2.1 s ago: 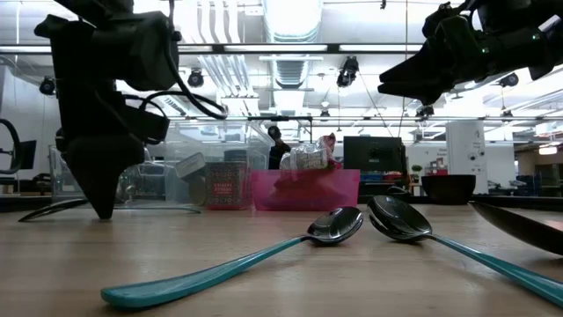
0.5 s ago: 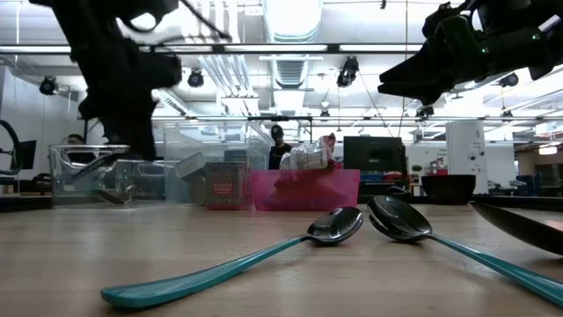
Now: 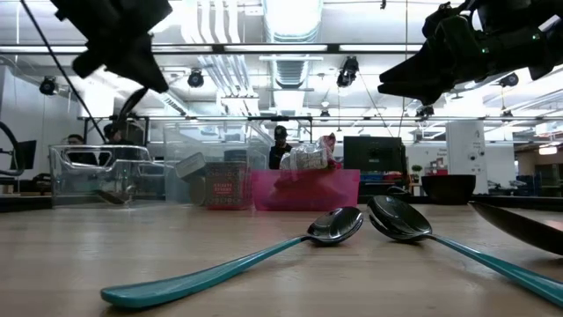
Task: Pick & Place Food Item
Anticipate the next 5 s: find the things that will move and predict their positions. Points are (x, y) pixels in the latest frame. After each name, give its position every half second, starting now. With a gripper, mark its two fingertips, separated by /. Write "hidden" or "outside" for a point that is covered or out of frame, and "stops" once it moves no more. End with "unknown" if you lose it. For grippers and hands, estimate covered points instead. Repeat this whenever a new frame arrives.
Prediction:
teal-handled spoon: (142, 93) (138, 71) (120, 107) (118, 124) (116, 141) (113, 146) (114, 148) (118, 163) (119, 178) (119, 186) (118, 194)
robot's left gripper: (166, 91)/(166, 91) (142, 71)/(142, 71) (124, 105)/(125, 105) (128, 122)/(129, 122) (128, 148)/(129, 149) (130, 139)/(130, 139) (122, 152)/(123, 152) (122, 171)/(122, 171) (116, 191)/(122, 191) (113, 192)/(129, 192) (116, 183)/(133, 182)

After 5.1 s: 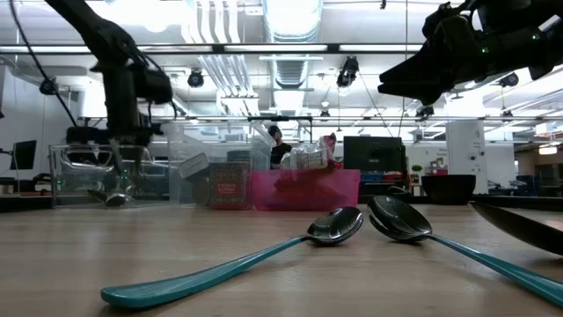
teal-handled spoon: (234, 262) (234, 262) (234, 262) (234, 262) (234, 262) (234, 262) (234, 262) (226, 265) (206, 271) (196, 272) (190, 264)
robot's left gripper: (120, 175)/(136, 174) (133, 124)/(146, 119) (163, 104)/(175, 95) (190, 121)/(202, 109) (263, 142)/(274, 125) (310, 194)/(321, 174) (345, 223)/(356, 205) (340, 227)/(346, 207) (345, 217)/(347, 206) (343, 221)/(344, 218) (342, 222)/(342, 222)

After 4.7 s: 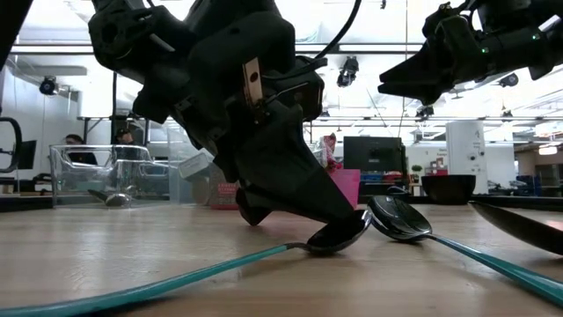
teal-handled spoon: (194, 271) (188, 259) (160, 163) (104, 165) (73, 162) (55, 161) (49, 169) (63, 187) (77, 205) (72, 214) (66, 224)
robot's left gripper: (343, 222)/(344, 219) (338, 226)/(338, 226) (285, 233)/(285, 232) (203, 236)/(204, 236) (120, 228)/(120, 228) (54, 219)/(54, 219) (46, 220)/(47, 220) (50, 213)/(50, 213) (40, 211)/(40, 212) (45, 200)/(46, 200) (72, 201)/(79, 201)

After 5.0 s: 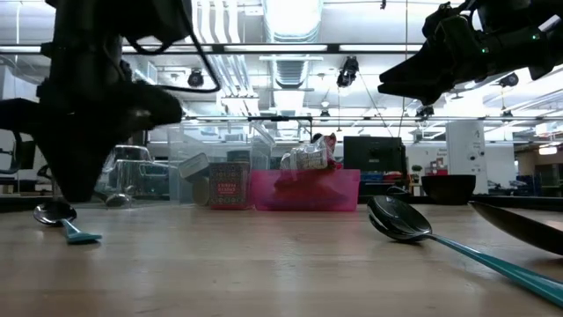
teal-handled spoon: (66, 224) (66, 224) (66, 224) (66, 224) (66, 224) (67, 224) (69, 224) (97, 172) (159, 63) (164, 42) (153, 45)
robot's left gripper: (72, 201)/(79, 201) (72, 202)/(52, 198) (73, 203)/(28, 204) (88, 202)/(46, 204) (74, 231)/(28, 238) (64, 233)/(46, 236) (58, 235)/(56, 235) (99, 190)/(97, 190) (172, 67)/(171, 67) (188, 25)/(189, 25) (167, 40)/(167, 40)

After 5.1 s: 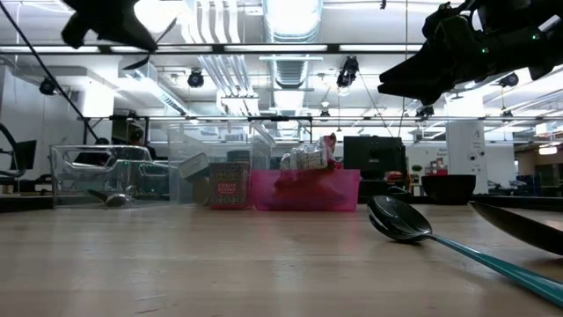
teal-handled spoon: (151, 46) (131, 94) (123, 151) (123, 181) (123, 190) stops
robot's left gripper: (157, 47)/(158, 47) (129, 94)/(130, 94) (127, 151)/(128, 151) (124, 184)/(125, 184) (119, 193)/(123, 194) (120, 191)/(130, 191) (130, 155)/(140, 154) (154, 106)/(161, 102) (195, 80)/(201, 73) (238, 99)/(244, 89) (270, 115)/(278, 101)

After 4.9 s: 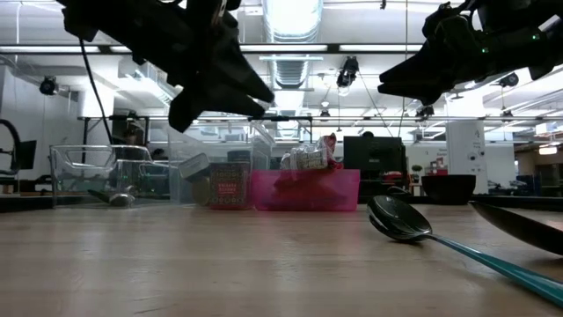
teal-handled spoon: (466, 251) (466, 251) (466, 251) (466, 251) (466, 251) (467, 251) (469, 250) (471, 249) (476, 248) stops
robot's left gripper: (263, 113)/(270, 100) (316, 135)/(326, 119) (363, 185)/(376, 170) (369, 185)/(382, 173) (369, 188)/(381, 178) (371, 198)/(392, 179) (378, 224)/(402, 208) (395, 228)/(421, 212) (402, 229)/(413, 222) (407, 224)/(410, 223) (398, 217)/(400, 216)

